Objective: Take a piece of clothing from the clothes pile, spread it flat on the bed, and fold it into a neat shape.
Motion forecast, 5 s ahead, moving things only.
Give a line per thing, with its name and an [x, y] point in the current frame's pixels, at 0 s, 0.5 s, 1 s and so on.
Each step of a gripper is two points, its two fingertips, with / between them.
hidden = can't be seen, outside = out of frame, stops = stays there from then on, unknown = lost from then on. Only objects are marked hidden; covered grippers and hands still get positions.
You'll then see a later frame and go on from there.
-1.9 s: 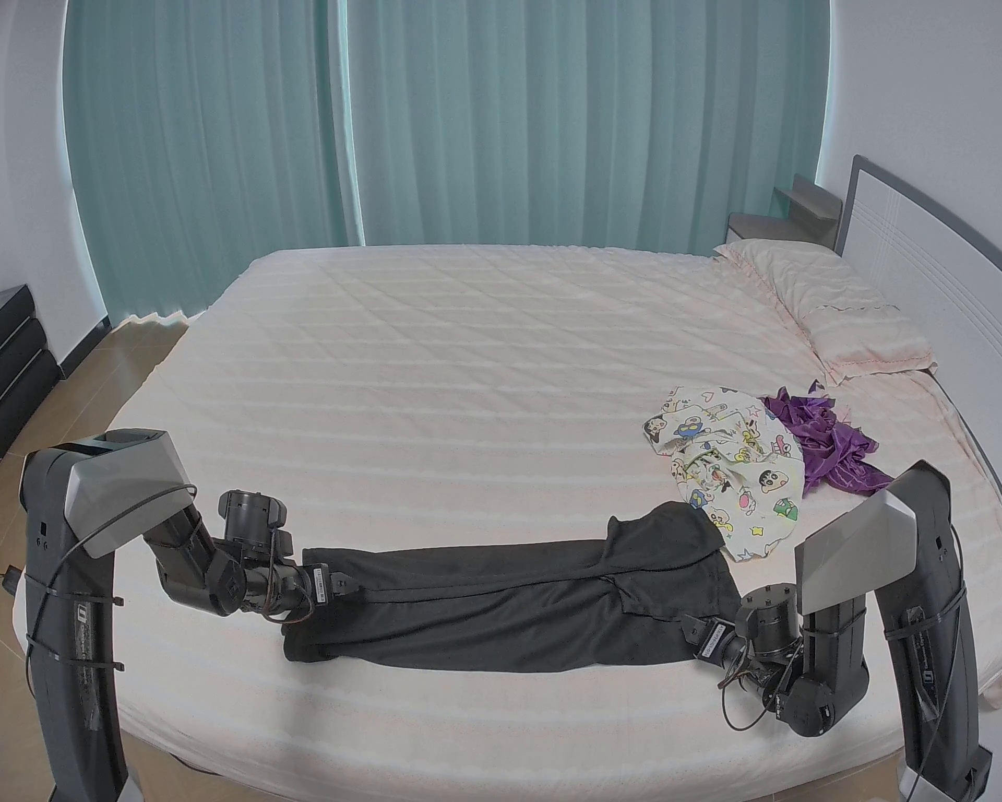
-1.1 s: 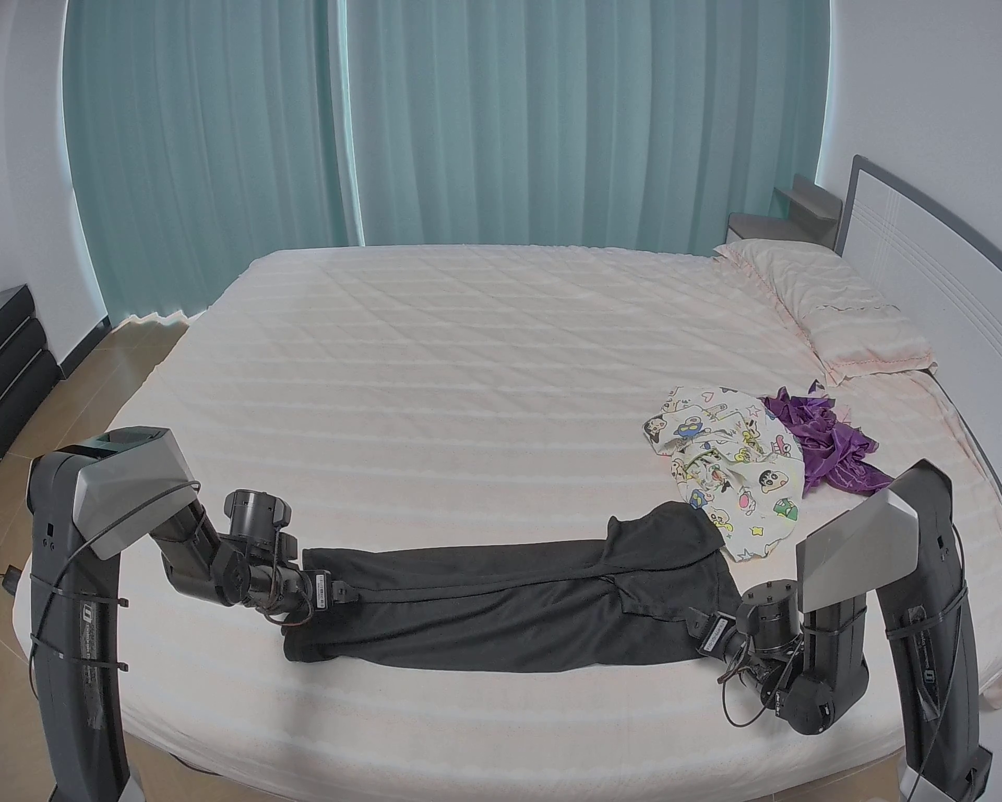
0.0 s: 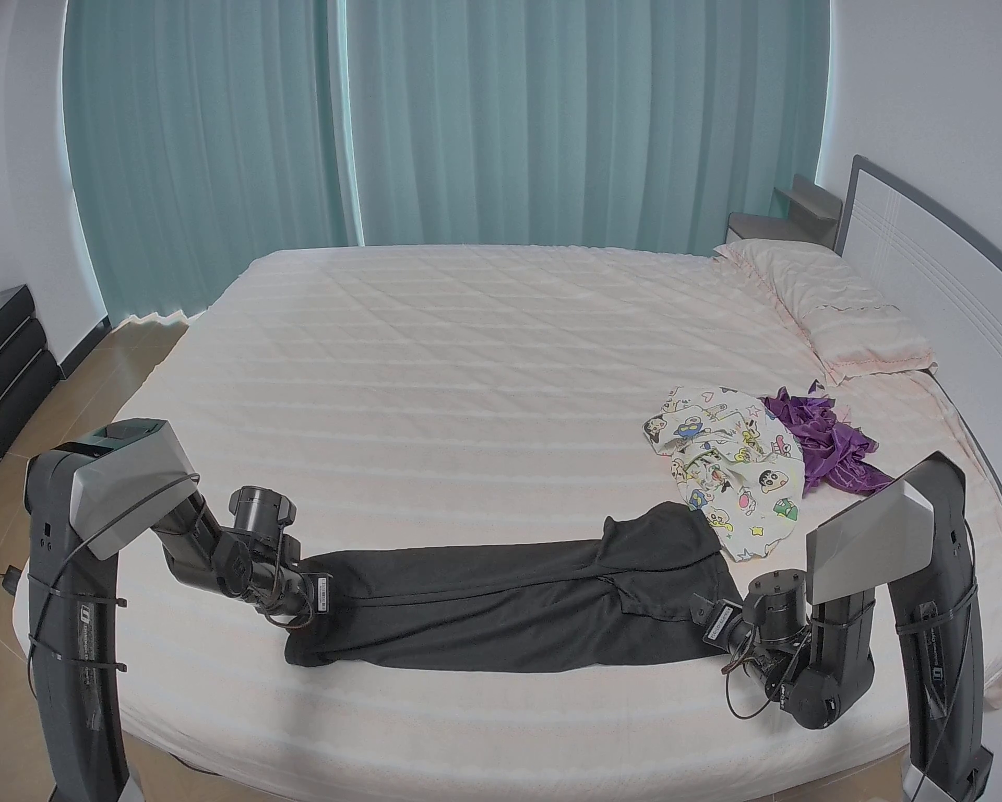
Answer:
black trousers: [534, 601] [501, 604] [451, 608] [437, 613] [473, 613] [501, 613] [515, 615] [522, 615] [523, 611] [525, 592] [528, 586]
robot's left gripper: [322, 604]/[326, 604] [278, 590]/[282, 590] [214, 567]/[218, 566] [188, 554]/[192, 552] [325, 550]/[331, 549] [486, 539]/[492, 538] [547, 538]/[553, 536] [512, 569]/[592, 546] [448, 608]/[524, 578] [383, 657]/[444, 606] [350, 649]/[396, 590]
robot's right gripper: [697, 596]/[751, 619] [698, 596]/[752, 619] [700, 595]/[754, 619] [700, 592]/[754, 616] [700, 592]/[753, 616] [699, 591]/[753, 615] [698, 590]/[751, 613] [697, 588]/[750, 612] [696, 581]/[748, 607] [640, 564]/[698, 585] [587, 565]/[654, 572]

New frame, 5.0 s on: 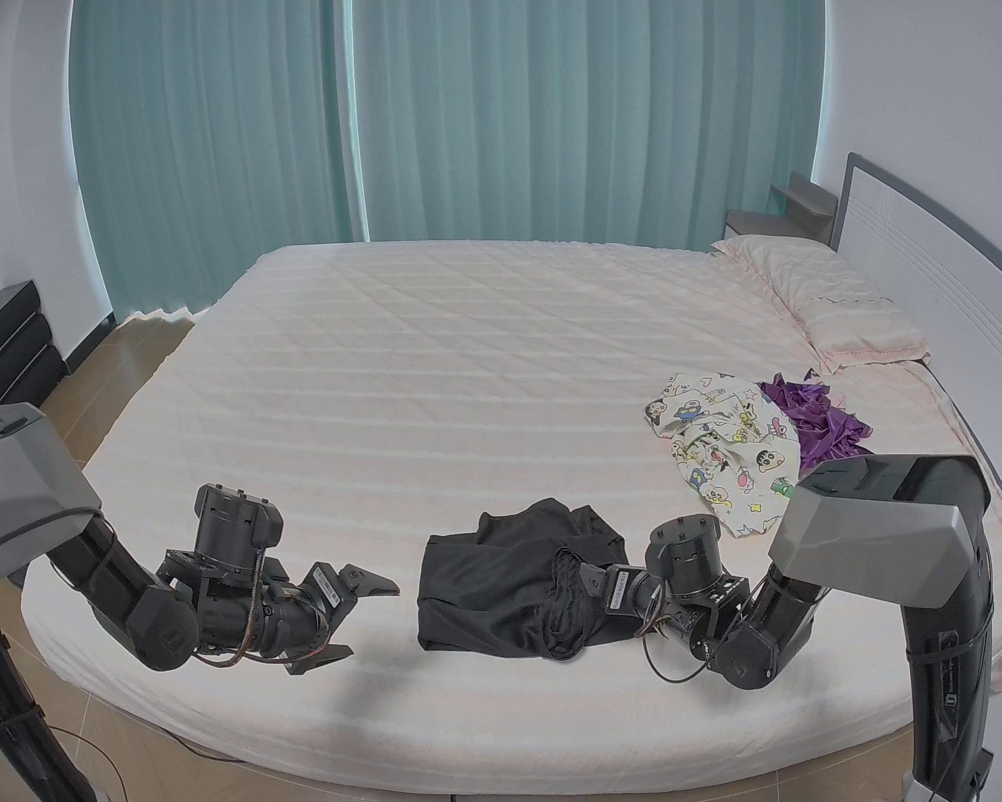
black trousers: [528, 586] [561, 589] [562, 591] [563, 591] [566, 591] [569, 591] stops
robot's left gripper: [350, 649]/[396, 590] [346, 662]/[391, 605] [347, 668]/[394, 612] stops
robot's right gripper: [587, 565]/[654, 572] [580, 602]/[653, 599] [585, 607]/[656, 598] [629, 597]/[699, 590] [691, 588]/[694, 588] [692, 562]/[695, 562] [693, 560]/[696, 561] [643, 522]/[707, 541] [599, 531]/[661, 562] [595, 527]/[653, 560] [634, 523]/[637, 525]

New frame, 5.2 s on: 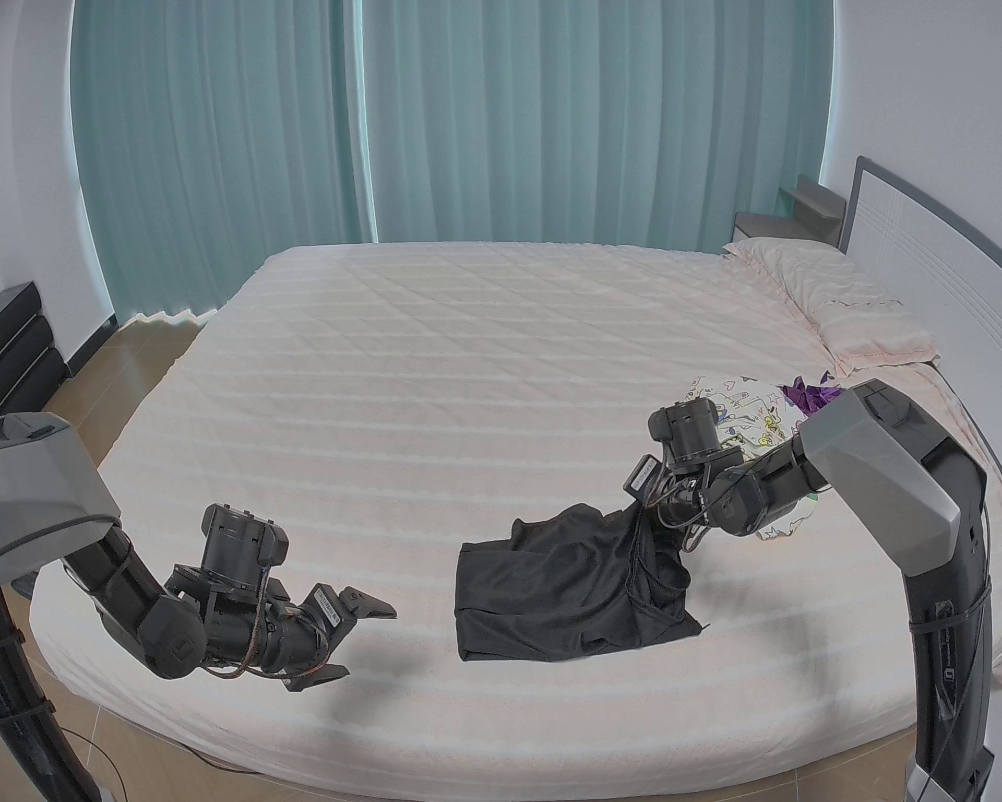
robot's right gripper: [645, 494]/[648, 496] [653, 497]/[655, 499] [657, 483]/[704, 521] [643, 569]/[702, 575] [616, 603]/[676, 595] [616, 611]/[676, 603] [664, 617]/[667, 617] [695, 629]/[698, 628] [679, 637]/[731, 635] [656, 512]/[707, 537] [641, 511]/[689, 539]

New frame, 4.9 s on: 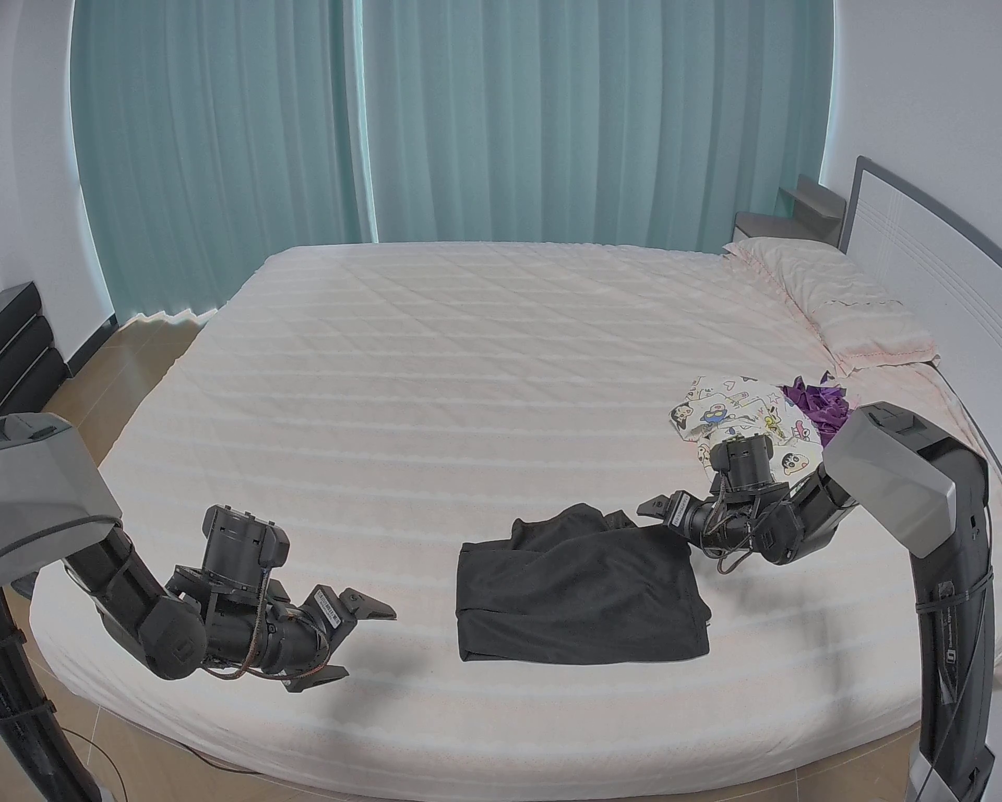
black trousers: [579, 592] [581, 591] [587, 587] [589, 587] [589, 593] [590, 611] [567, 624] [539, 629] [528, 636] stops
robot's left gripper: [346, 671]/[392, 615] [345, 671]/[392, 615] [345, 671]/[392, 616] [345, 671]/[392, 616] [344, 664]/[390, 609] [344, 664]/[390, 609] [347, 660]/[391, 602] [351, 630]/[398, 575] [377, 590]/[440, 569] [390, 596]/[450, 577] [411, 594]/[431, 590]
robot's right gripper: [642, 509]/[690, 537] [662, 514]/[670, 519] [679, 495]/[682, 497] [683, 505]/[691, 511] [675, 498]/[721, 533] [679, 524]/[725, 562] [679, 531]/[728, 568] [664, 544]/[715, 578] [660, 549]/[713, 580] stops

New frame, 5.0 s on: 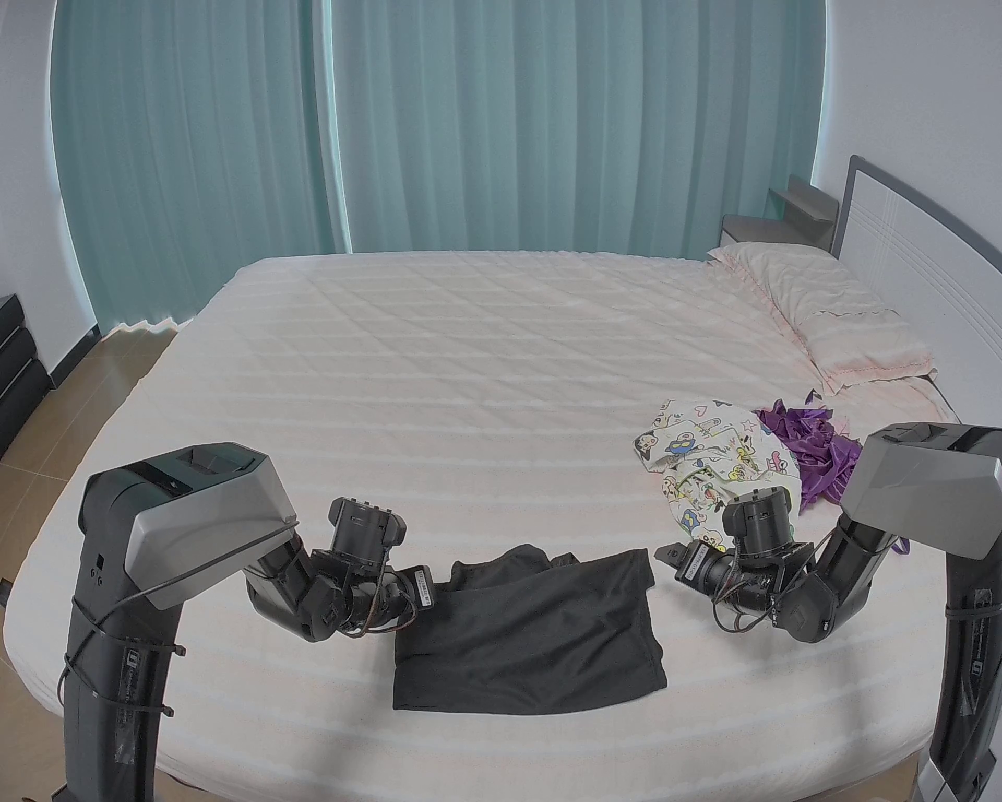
robot's left gripper: [411, 594]/[431, 590] [400, 578]/[404, 577] [397, 574]/[401, 572] [397, 575]/[401, 574] [396, 575]/[400, 574] [384, 581]/[409, 571] [355, 607]/[409, 574] [354, 616]/[402, 578] stops
robot's right gripper: [660, 552]/[713, 583] [656, 595]/[714, 613] [620, 647]/[679, 645] [623, 669]/[670, 661] [654, 684]/[657, 683] [638, 683]/[675, 675] [608, 565]/[661, 574] [597, 534]/[648, 553] [583, 544]/[635, 562] [616, 550]/[620, 551] [626, 541]/[630, 543]

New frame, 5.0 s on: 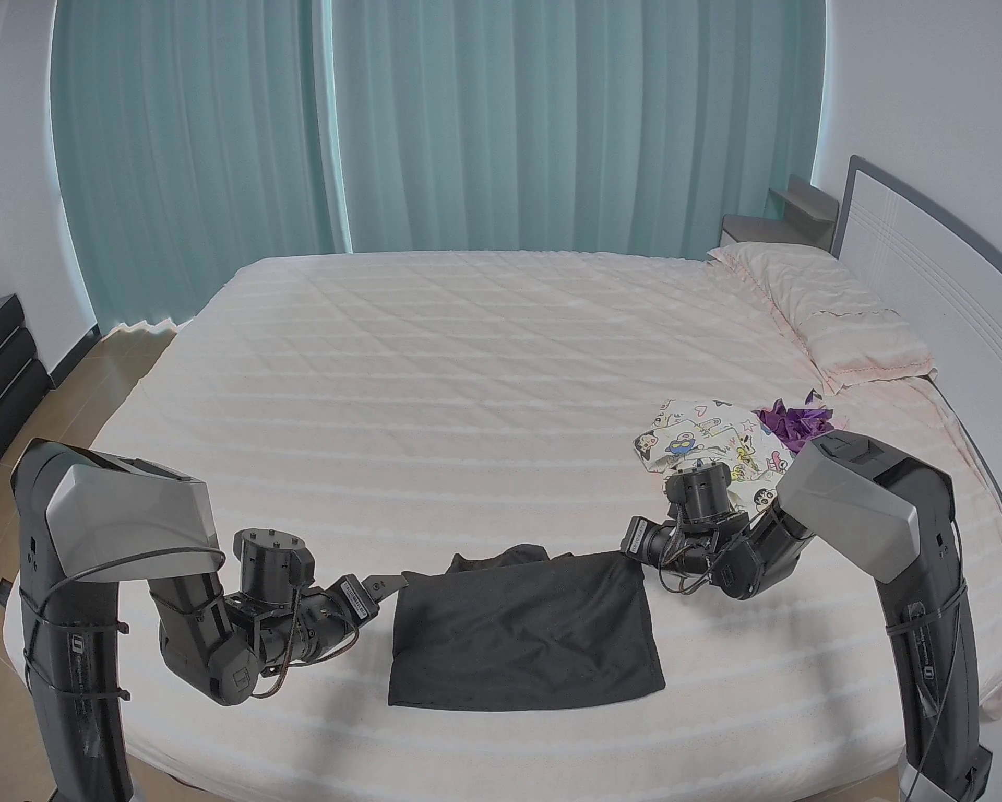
black trousers: [524, 631] [524, 631] [524, 631] [524, 631] [524, 631] [524, 631] [522, 631] [519, 631] [513, 631] [501, 631] [493, 631]
robot's left gripper: [353, 619]/[402, 581] [356, 615]/[406, 579] [360, 615]/[418, 596] [383, 610]/[445, 601] [395, 616]/[459, 614] [409, 611]/[472, 611] [423, 617]/[428, 617] [415, 612]/[419, 612] [399, 608]/[404, 607] [388, 601]/[392, 601] [379, 599]/[384, 598]
robot's right gripper: [626, 541]/[630, 543] [606, 532]/[657, 551] [642, 539]/[695, 567] [644, 567]/[696, 600] [648, 565]/[698, 599] [653, 562]/[702, 597] [658, 562]/[706, 597] [661, 565]/[709, 599] stops

